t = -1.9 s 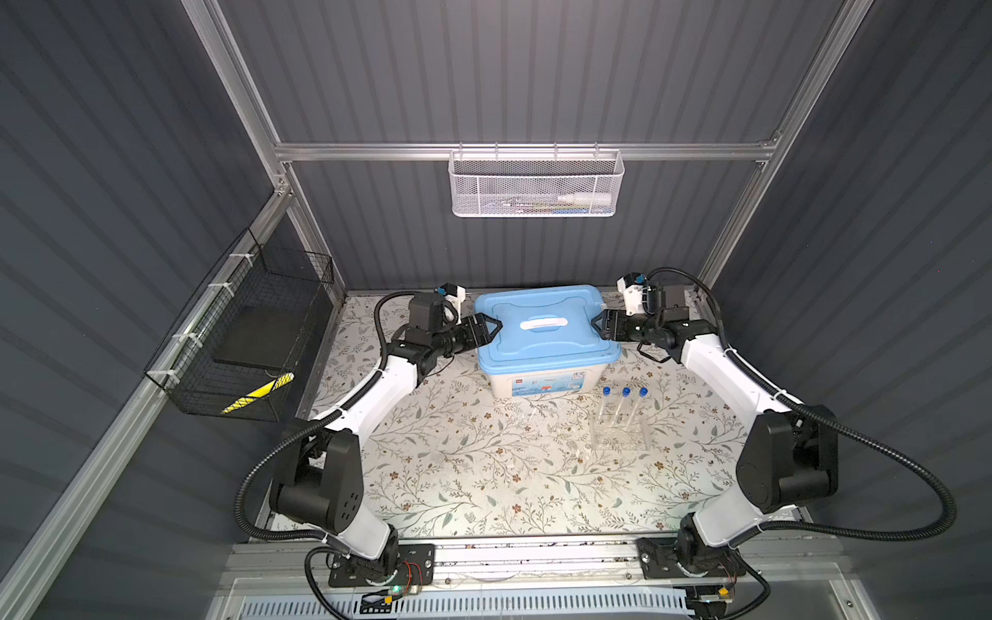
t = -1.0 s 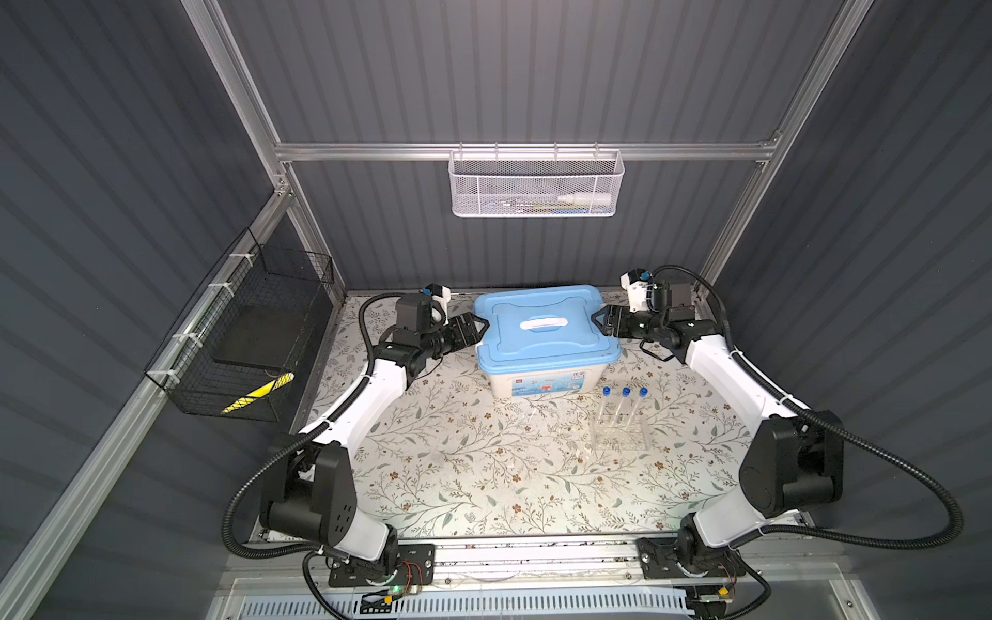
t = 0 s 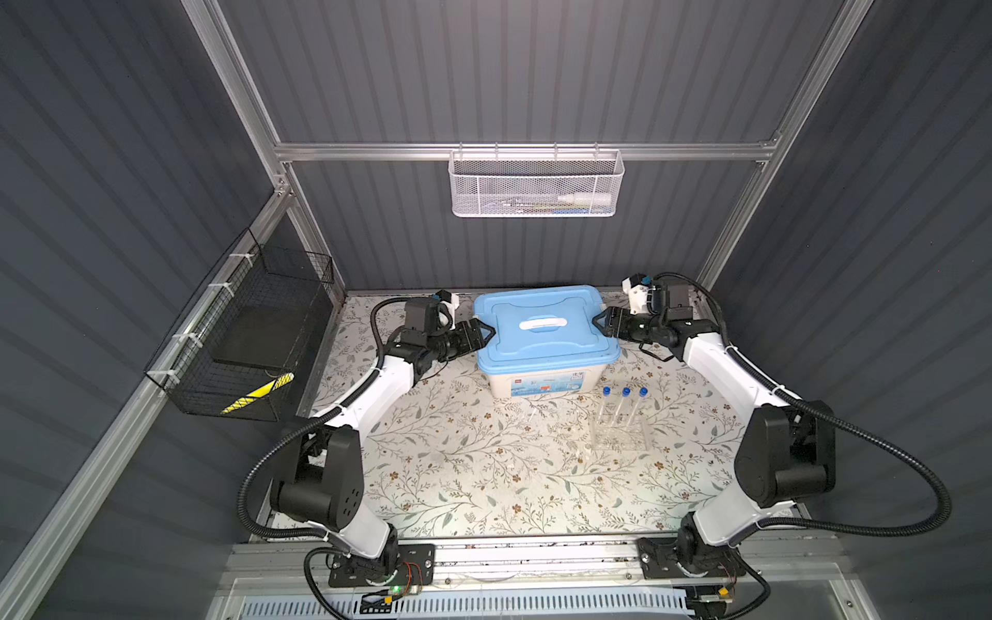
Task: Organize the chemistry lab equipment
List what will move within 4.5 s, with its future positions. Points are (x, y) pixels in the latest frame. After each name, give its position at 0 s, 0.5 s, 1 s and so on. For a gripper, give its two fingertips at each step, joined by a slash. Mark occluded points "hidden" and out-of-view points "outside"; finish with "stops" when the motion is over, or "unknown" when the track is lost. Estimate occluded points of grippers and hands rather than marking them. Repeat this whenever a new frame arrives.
left gripper: (494, 329)/(490, 338) (494, 329)/(490, 338) (493, 329)/(489, 339) (495, 330)/(491, 339) (484, 328)/(480, 341) (436, 339)/(442, 361) (418, 357)/(424, 379) (415, 365)/(422, 385) (415, 368)/(425, 382) (415, 372)/(428, 378)
right gripper: (592, 319)/(598, 329) (589, 319)/(595, 329) (586, 319)/(592, 329) (583, 319)/(589, 329) (626, 319)/(630, 338) (670, 360)/(660, 381) (664, 375)/(654, 396) (658, 370)/(649, 393) stops

